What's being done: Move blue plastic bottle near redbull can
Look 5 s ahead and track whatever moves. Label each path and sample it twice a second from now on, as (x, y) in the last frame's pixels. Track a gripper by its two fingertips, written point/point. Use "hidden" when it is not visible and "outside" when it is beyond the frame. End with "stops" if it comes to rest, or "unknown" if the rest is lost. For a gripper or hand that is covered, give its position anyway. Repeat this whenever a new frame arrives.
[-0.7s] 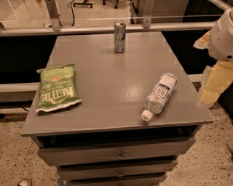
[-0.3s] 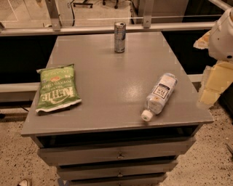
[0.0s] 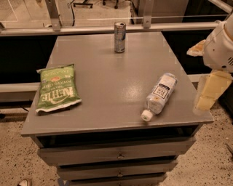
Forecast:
clear plastic water bottle: (160, 96) (160, 96) (160, 96) (160, 95) (159, 94) (164, 86) (165, 85) (162, 80) (156, 59) (148, 42) (139, 42)
robot gripper: (188, 53)/(198, 112) (166, 68)/(185, 122) (153, 77)/(175, 124) (148, 82)/(167, 118) (150, 84)/(160, 105) (154, 76)/(164, 96) (154, 76)/(164, 96) (152, 71)/(161, 91) (148, 51)/(155, 70) (142, 35)/(147, 52) (134, 34)/(139, 51)

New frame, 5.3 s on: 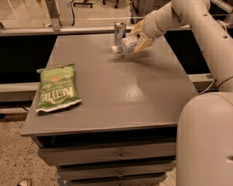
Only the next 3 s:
clear plastic water bottle: (135, 43) (135, 43) (134, 44) (134, 46) (137, 47) stops
robot gripper: (130, 36)/(134, 52) (130, 36)/(134, 52) (129, 33)/(133, 52) (129, 25)/(134, 56) (134, 19)/(141, 60) (145, 15)/(150, 59) (167, 5)/(168, 57)

